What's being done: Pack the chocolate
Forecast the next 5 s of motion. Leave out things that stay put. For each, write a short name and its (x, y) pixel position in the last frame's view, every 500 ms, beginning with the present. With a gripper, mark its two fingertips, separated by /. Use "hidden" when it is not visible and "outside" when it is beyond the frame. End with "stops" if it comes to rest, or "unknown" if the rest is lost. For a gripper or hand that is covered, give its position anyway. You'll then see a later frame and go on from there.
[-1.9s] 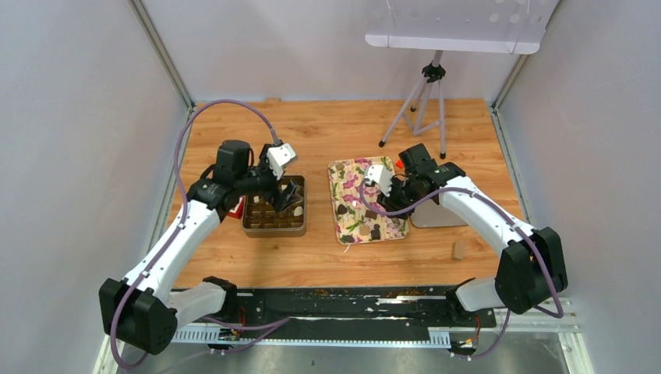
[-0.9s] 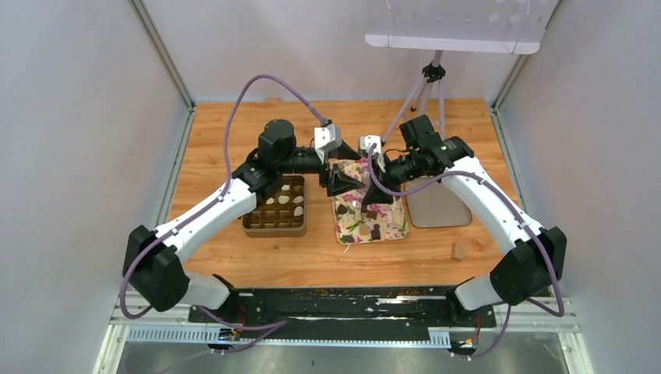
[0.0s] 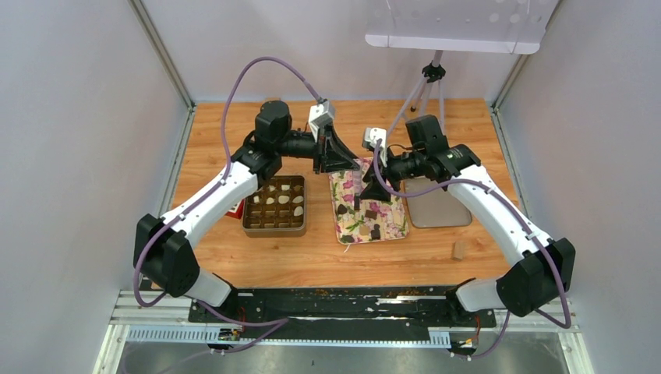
pink-tipped tongs: (359, 186) (350, 163) (353, 165) (354, 179) (359, 187) (364, 185) (364, 178) (367, 174) (370, 164) (374, 156) (375, 156)
robot's left gripper: (360, 163)/(360, 167) (347, 137)/(346, 141) (326, 132)/(331, 154) (319, 148)/(324, 183) (351, 173)/(351, 191) (350, 186)/(349, 191) (344, 182)/(344, 186) (349, 181)/(349, 185) (353, 173)/(353, 175) (358, 166)/(358, 168) (360, 165)/(359, 168)
robot's right gripper: (360, 196)/(362, 182) (351, 196)/(352, 185) (359, 189)/(360, 184) (385, 197)/(385, 192) (385, 199)/(385, 194) (387, 195)/(387, 189) (376, 201)/(379, 182) (365, 189)/(367, 176) (377, 178)/(380, 162) (368, 161)/(371, 148) (364, 163)/(366, 151)

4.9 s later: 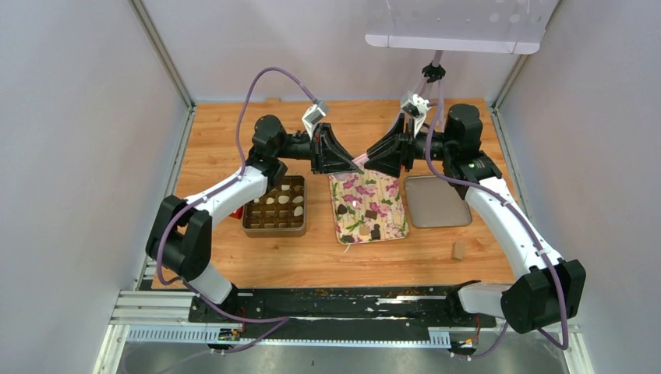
pink-tipped tongs: (375, 156) (375, 157) (371, 179) (380, 194) (388, 203) (386, 203) (383, 202) (381, 202) (336, 186) (314, 175) (301, 173)
brown square chocolate: (371, 215) (371, 215) (371, 215) (371, 215) (371, 215) (371, 215) (371, 215) (370, 213) (321, 197) (301, 187) (289, 186)
robot's left gripper: (360, 165)/(359, 168) (360, 164)/(360, 168) (315, 146)/(326, 167) (292, 162)/(306, 182) (293, 160)/(307, 179) (293, 162)/(307, 181) (293, 163)/(307, 182) (287, 162)/(302, 180) (242, 158)/(267, 168) (217, 164)/(246, 170) (205, 173)/(235, 176)
robot's right gripper: (364, 163)/(366, 151) (365, 159)/(365, 156) (374, 179)/(375, 175) (380, 203)/(383, 198) (383, 204)/(388, 196) (380, 201)/(384, 191) (381, 204)/(384, 196) (380, 203)/(381, 197) (340, 186)/(340, 180) (314, 165)/(314, 159) (300, 172)/(300, 166)

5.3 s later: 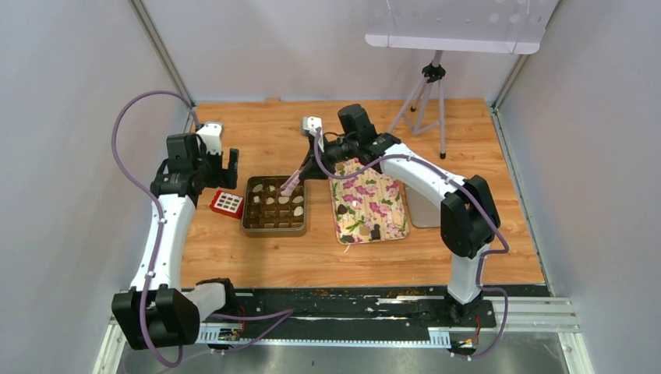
pink-tipped tongs: (296, 179) (295, 195) (295, 192) (320, 186) (353, 194) (351, 201) (348, 203) (337, 200) (318, 196) (292, 195) (267, 196)
brown square chocolate: (285, 192) (285, 209) stops
dark rounded chocolate: (342, 210) (342, 210) (342, 210) (342, 210) (342, 210) (341, 210) (338, 208) (325, 205) (305, 201) (278, 201) (254, 203)
robot's left gripper: (205, 172)/(235, 176) (200, 170)/(231, 176) (203, 172)/(234, 178) (212, 165)/(242, 170) (222, 168)/(250, 173) (222, 171)/(250, 176) (223, 174)/(251, 179) (223, 173)/(251, 179) (223, 175)/(251, 179) (217, 174)/(246, 178) (215, 174)/(244, 178)
robot's right gripper: (299, 177)/(299, 171) (298, 192)/(298, 187) (296, 192)/(296, 185) (322, 179)/(323, 174) (352, 195)/(354, 187) (353, 201)/(354, 189) (351, 203)/(353, 191) (352, 201)/(352, 194) (333, 193)/(332, 186) (294, 191)/(294, 184) (272, 194)/(272, 187)

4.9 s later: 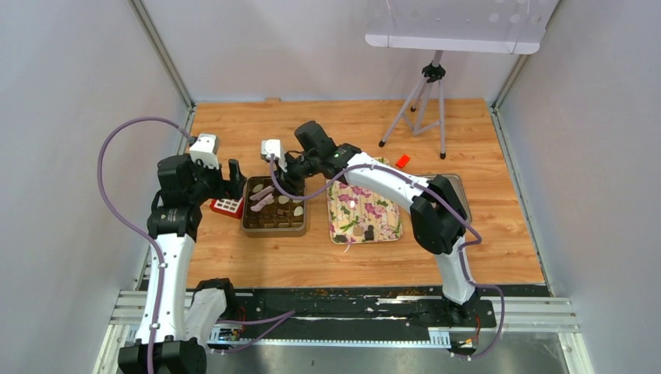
pink-tipped tongs: (268, 195) (266, 198) (278, 194) (326, 191) (349, 179) (347, 165) (345, 159) (341, 163) (330, 177) (311, 206) (306, 210)
tan chocolate: hidden hidden hidden (335, 168) (335, 168) (335, 168) (334, 168) (329, 172) (317, 187) (301, 219) (296, 223)
robot's right gripper: (274, 193)/(274, 186) (269, 198)/(269, 188) (270, 195)/(270, 190) (328, 182)/(329, 176) (370, 195)/(372, 190) (348, 160)/(354, 154) (343, 155)/(349, 150) (345, 158)/(349, 154) (333, 179)/(335, 173) (314, 201)/(314, 195) (307, 208)/(308, 202)

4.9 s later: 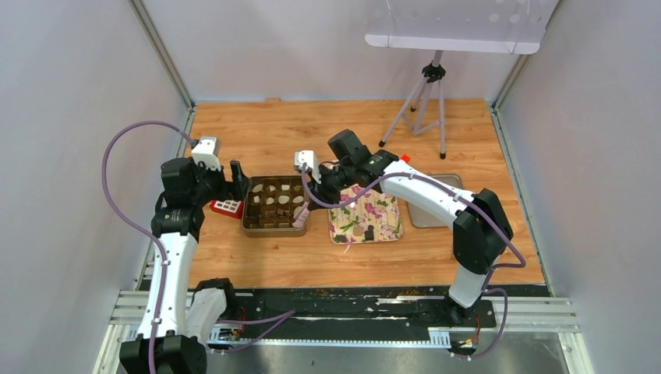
pink-tipped tongs: (307, 211) (305, 210) (342, 205) (362, 213) (364, 218) (365, 216) (372, 208) (369, 210) (367, 211) (363, 196) (353, 159)
round light brown chocolate: (358, 230) (358, 230) (358, 230) (358, 230) (359, 230) (359, 229) hidden hidden (367, 191) stops
robot's left gripper: (221, 177)/(249, 179) (221, 177)/(249, 179) (222, 178)/(250, 180) (226, 178)/(252, 180) (225, 177)/(252, 179) (226, 176)/(252, 179) (267, 180)/(286, 199) (346, 176)/(354, 197) (383, 191)/(387, 203) (386, 197)/(386, 197) (358, 100)/(358, 100)
robot's right gripper: (309, 208)/(309, 202) (307, 208)/(307, 198) (327, 197)/(327, 191) (362, 217)/(363, 208) (361, 221)/(362, 210) (362, 221)/(362, 209) (377, 210)/(378, 202) (403, 169)/(411, 160) (421, 176)/(432, 170) (426, 182)/(437, 177) (397, 165)/(413, 152)

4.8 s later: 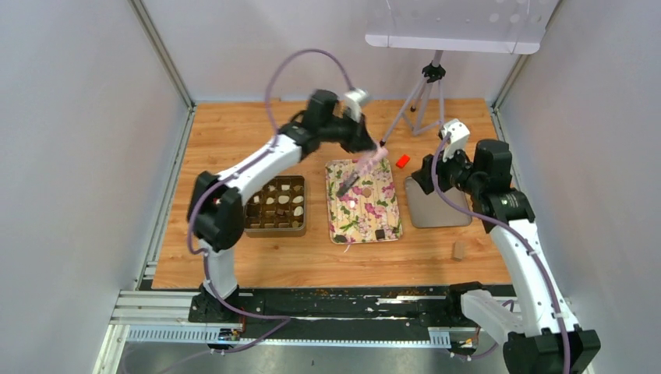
pink-tipped tongs: (362, 172) (335, 132) (321, 112) (320, 114) (326, 143) (342, 175) (349, 176) (351, 179) (352, 182) (351, 187) (350, 191)
robot's left gripper: (377, 147)/(377, 147) (348, 90)/(348, 90) (331, 76)/(331, 76) (326, 71)/(326, 71) (291, 116)/(300, 127) (316, 156)/(312, 187) (330, 166)/(329, 178) (337, 181)/(337, 183) (342, 185)/(342, 187) (341, 184)/(341, 186) (334, 164)/(337, 193)
robot's right gripper: (412, 174)/(428, 165) (366, 136)/(372, 122) (318, 154)/(316, 133) (309, 138)/(310, 132) (345, 166)/(346, 160) (363, 185)/(364, 179) (364, 183)/(365, 177) (359, 187)/(361, 167) (356, 186)/(356, 171) (361, 187)/(361, 179) (362, 187)/(361, 182)

